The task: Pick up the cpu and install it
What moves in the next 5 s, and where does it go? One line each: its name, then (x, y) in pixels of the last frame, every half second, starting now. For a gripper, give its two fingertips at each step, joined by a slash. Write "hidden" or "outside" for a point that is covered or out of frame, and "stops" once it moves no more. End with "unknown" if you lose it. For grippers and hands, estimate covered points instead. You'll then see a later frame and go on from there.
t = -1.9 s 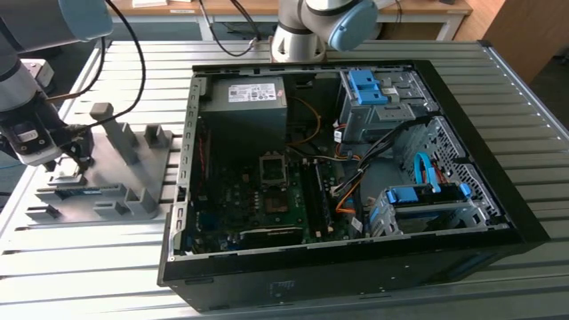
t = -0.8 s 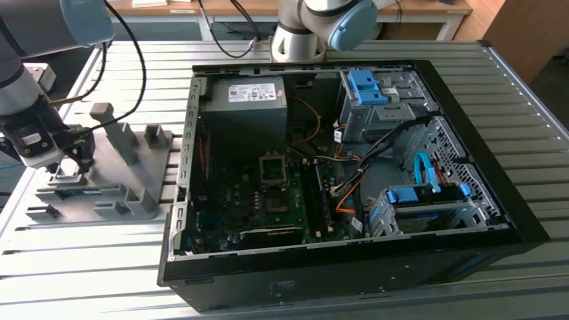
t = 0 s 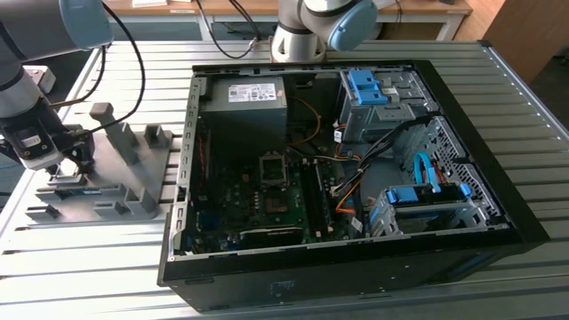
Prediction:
square silver CPU chip: (67, 166) (67, 166) (67, 167) (67, 167) (68, 167) (67, 166) (66, 165) (64, 164) (62, 162) (59, 159) (56, 156)
gripper: (91, 173)/(62, 175) (91, 173)/(62, 175) (91, 174)/(63, 175) (88, 174)/(66, 176) (88, 174)/(66, 176) (87, 174)/(66, 175) (86, 172)/(64, 173) (84, 171)/(63, 172) (83, 169)/(61, 170) (80, 166)/(58, 168) (77, 163)/(55, 165)

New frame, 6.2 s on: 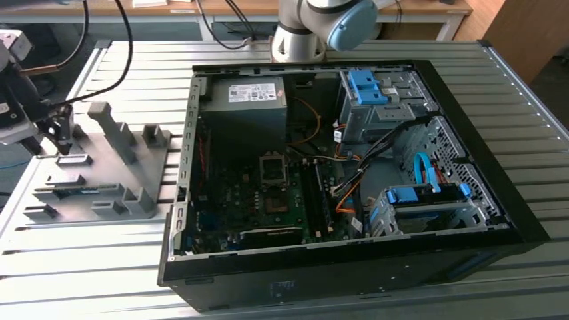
square silver CPU chip: (49, 148) (45, 145) (41, 141) (37, 137) (33, 133) (28, 128) (24, 124) (20, 119) (15, 114) (11, 109) (5, 104)
gripper: (71, 156)/(47, 157) (67, 152)/(43, 154) (63, 148)/(39, 149) (59, 144)/(34, 145) (56, 140)/(30, 142) (52, 136)/(26, 138) (48, 133)/(22, 134) (45, 129)/(18, 130) (41, 125)/(14, 126) (37, 120)/(9, 121) (31, 115)/(3, 116)

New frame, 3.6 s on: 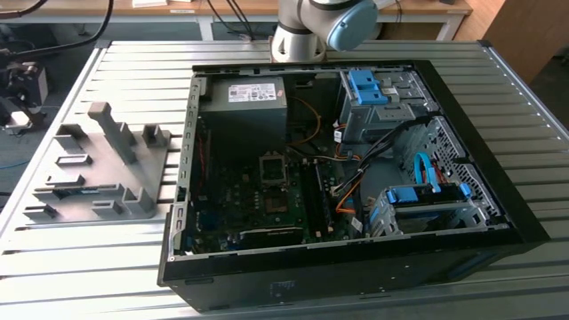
square silver CPU chip: (19, 118) (14, 113) (10, 109) (4, 103) (1, 97) (0, 94) (0, 92) (3, 92) (9, 91) (21, 91) (34, 91)
gripper: (44, 128)/(17, 129) (40, 124)/(13, 125) (36, 119)/(8, 120) (30, 113)/(2, 114) (24, 107)/outside (20, 102)/outside (20, 102)/outside (23, 102)/outside (33, 102)/(4, 102) (45, 101)/(15, 102) (56, 101)/(27, 101)

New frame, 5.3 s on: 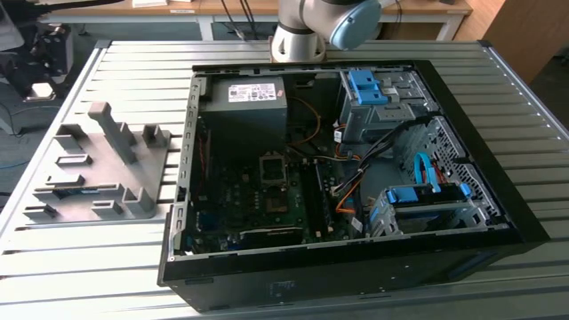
square silver CPU chip: (42, 91) (55, 90) (67, 90) (79, 90) (92, 89) (105, 89) (119, 89) (134, 89) (148, 88) (163, 88) (177, 88)
gripper: (64, 100)/(34, 101) (76, 100)/(47, 100) (88, 99)/(59, 100) (99, 99)/(71, 99) (111, 98)/(83, 99) (124, 98)/(96, 98) (137, 97)/(109, 98) (151, 97)/(124, 97) (165, 96)/(138, 97) (179, 96)/(152, 96) (192, 95)/(166, 96)

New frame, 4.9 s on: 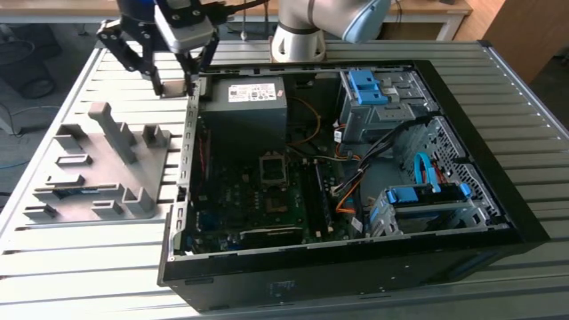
square silver CPU chip: (174, 88) (187, 88) (200, 87) (213, 87) (227, 87) (240, 87) (253, 87) (258, 87) (258, 88) (259, 97) (260, 102)
gripper: (190, 95)/(163, 96) (202, 95)/(176, 95) (215, 94)/(189, 95) (228, 94)/(202, 94) (241, 93)/(216, 94) (254, 93)/(229, 93) (267, 93)/(242, 93) (272, 93)/(247, 93) (272, 93)/(247, 94) (272, 101)/(247, 101) (276, 110)/(251, 110)

